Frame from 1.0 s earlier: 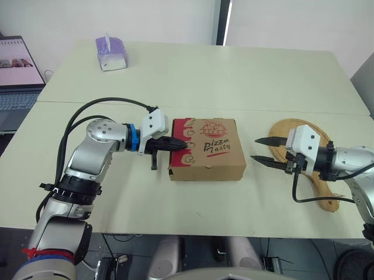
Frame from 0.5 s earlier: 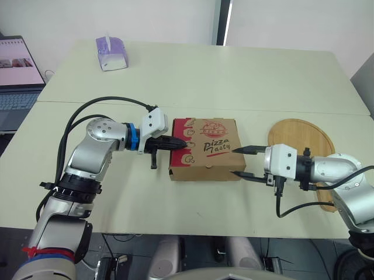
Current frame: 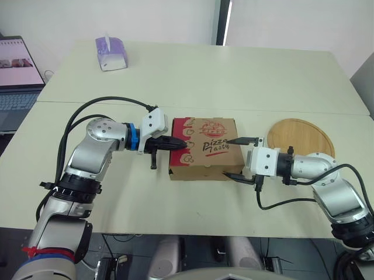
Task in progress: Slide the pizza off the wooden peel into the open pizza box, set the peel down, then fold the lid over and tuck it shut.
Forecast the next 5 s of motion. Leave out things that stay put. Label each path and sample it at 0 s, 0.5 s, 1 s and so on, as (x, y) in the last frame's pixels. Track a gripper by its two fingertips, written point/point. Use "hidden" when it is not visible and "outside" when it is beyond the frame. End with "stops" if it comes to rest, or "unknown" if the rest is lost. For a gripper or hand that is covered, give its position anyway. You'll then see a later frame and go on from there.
left gripper: (188, 145)/(186, 143) (188, 146)/(186, 143) (189, 144)/(188, 142) (190, 142)/(189, 140) (189, 142)/(188, 140) (188, 147)/(187, 145) (188, 150)/(186, 148) (185, 152)/(184, 150) (183, 153)/(182, 151) (167, 137)/(165, 135) (166, 141)/(165, 139)
right gripper: (223, 173)/(226, 142) (219, 168)/(225, 138) (218, 163)/(225, 133) (219, 168)/(225, 137) (220, 161)/(227, 131) (226, 162)/(233, 132) (238, 144)/(251, 124) (234, 154)/(240, 145) (233, 159)/(234, 157) (243, 151)/(244, 149) (245, 159)/(245, 157)

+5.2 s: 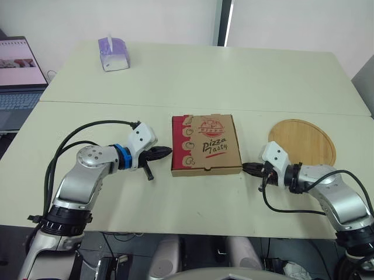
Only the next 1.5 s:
left gripper: (172, 150)/(171, 149) (171, 153)/(169, 150) (148, 154)/(142, 146) (118, 148)/(97, 132)
right gripper: (241, 167)/(242, 164) (245, 171)/(246, 168) (266, 159)/(272, 149) (299, 144)/(316, 123)

